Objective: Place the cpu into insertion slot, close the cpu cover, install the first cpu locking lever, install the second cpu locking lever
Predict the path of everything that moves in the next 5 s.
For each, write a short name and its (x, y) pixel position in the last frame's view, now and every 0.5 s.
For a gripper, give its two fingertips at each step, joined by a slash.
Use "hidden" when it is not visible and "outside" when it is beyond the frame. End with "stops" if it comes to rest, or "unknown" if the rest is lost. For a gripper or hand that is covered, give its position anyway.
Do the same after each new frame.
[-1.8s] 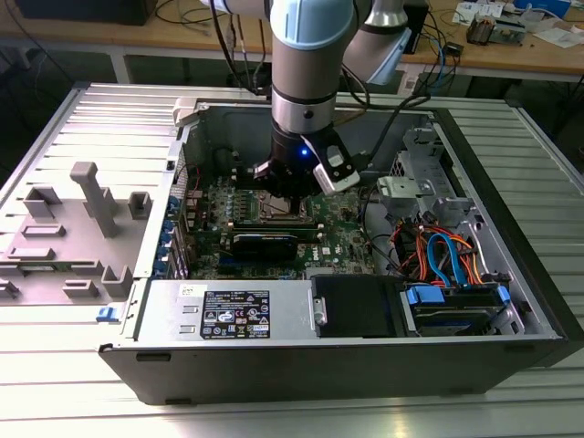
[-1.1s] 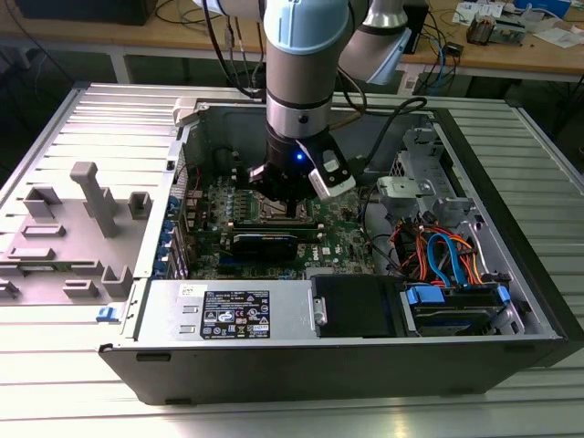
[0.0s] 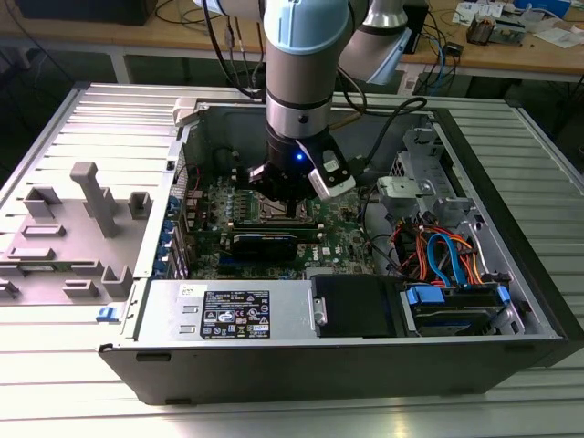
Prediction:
gripper: (291, 213)/(291, 213) (291, 213)/(291, 213) (289, 212)/(289, 212) (288, 212)/(288, 212) (288, 212)/(288, 212) (288, 212)/(287, 212) (287, 213)/(287, 213) (284, 214)/(284, 214) (283, 214)/(283, 214) (281, 215)/(281, 215) (278, 216)/(277, 216)

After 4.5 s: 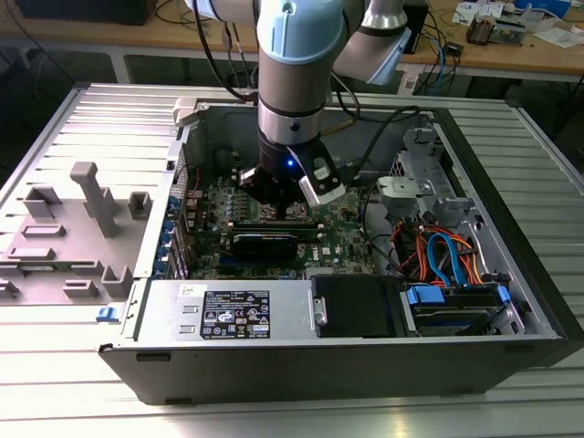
gripper: (281, 215)/(281, 215) (278, 216)/(277, 216) (273, 217)/(273, 217) stops

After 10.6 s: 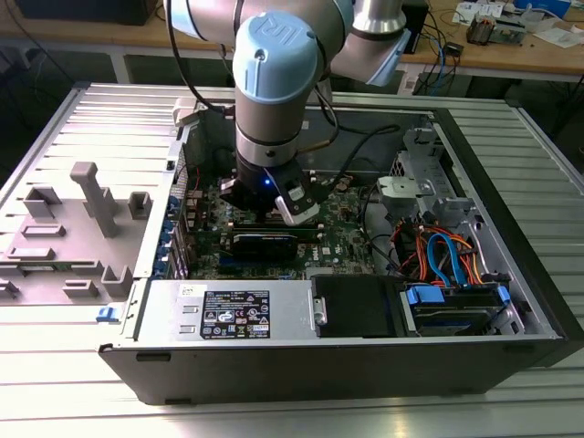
gripper: (261, 218)/(260, 218) (260, 218)/(259, 218) (259, 218)/(259, 218) (259, 215)/(258, 215) (259, 214)/(258, 214) (259, 212)/(258, 212) (259, 206)/(258, 206) (259, 200)/(258, 200) (261, 196)/(261, 196) stops

